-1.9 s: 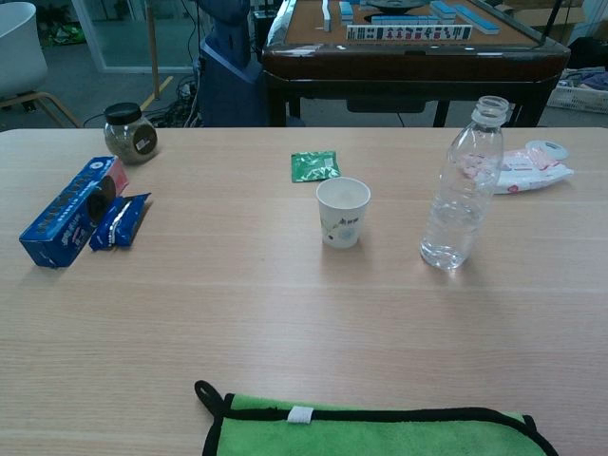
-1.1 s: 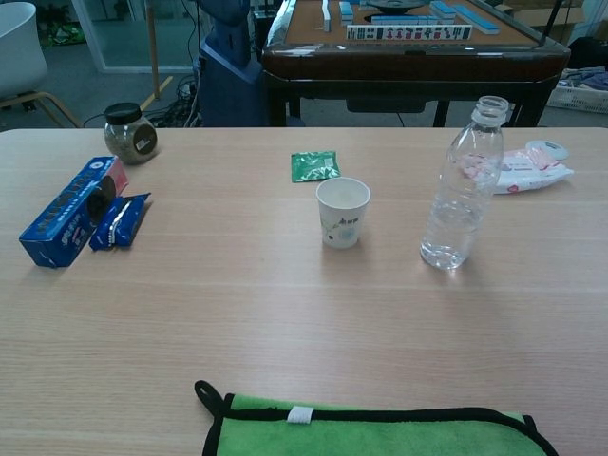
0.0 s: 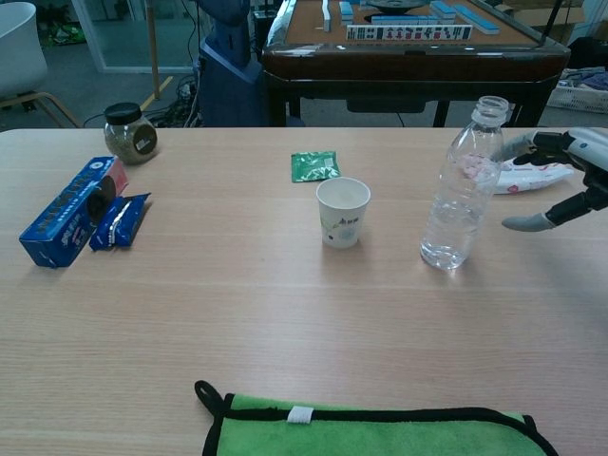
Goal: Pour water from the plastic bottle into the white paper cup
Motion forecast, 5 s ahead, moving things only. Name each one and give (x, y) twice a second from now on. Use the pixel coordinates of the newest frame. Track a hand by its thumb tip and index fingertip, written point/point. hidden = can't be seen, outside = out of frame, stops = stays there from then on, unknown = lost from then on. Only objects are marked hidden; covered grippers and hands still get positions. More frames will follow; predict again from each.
clear plastic bottle: (464, 191) (464, 191) (454, 192) (450, 195) (452, 192) (464, 175) (474, 161) (468, 155) (444, 154) (428, 152) (433, 150)
five-fingered robot hand: (503, 223)/(491, 158) (466, 236)/(456, 174) (446, 237)/(438, 179) (437, 241)/(430, 186) (436, 237)/(433, 186) (448, 221)/(444, 174) (465, 205)/(458, 161) (468, 195)/(459, 153) (451, 190)/(438, 149) (446, 184)/(426, 146) (459, 180)/(435, 144)

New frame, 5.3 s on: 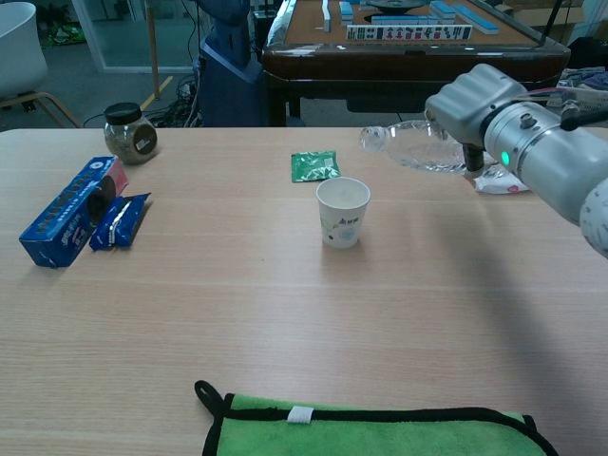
clear plastic bottle: (435, 149) (434, 149) (438, 146) (435, 152) (431, 154) (430, 150) (429, 148) (430, 147) (430, 147) (431, 156) (435, 167)
five-fingered robot hand: (466, 177)/(440, 142) (469, 175)/(440, 142) (476, 170)/(445, 140) (473, 172)/(444, 146) (470, 172)/(442, 148) (469, 168)/(440, 144) (469, 165)/(439, 142) (470, 165)/(440, 142) (470, 164)/(441, 142) (466, 178)/(439, 150) (460, 196)/(438, 160)

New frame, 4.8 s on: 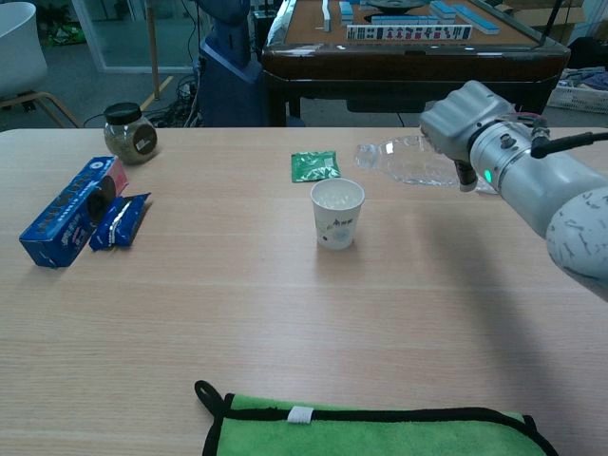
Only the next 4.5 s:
clear plastic bottle: (431, 162) (442, 173) (445, 171) (469, 179) (480, 190) (482, 192) stops
five-fingered robot hand: (463, 189)/(438, 156) (455, 206)/(438, 165) (444, 215)/(434, 170) (457, 225)/(450, 180) (464, 233)/(459, 187) (469, 238)/(463, 187) (483, 242)/(473, 181) (547, 245)/(511, 162) outside outside

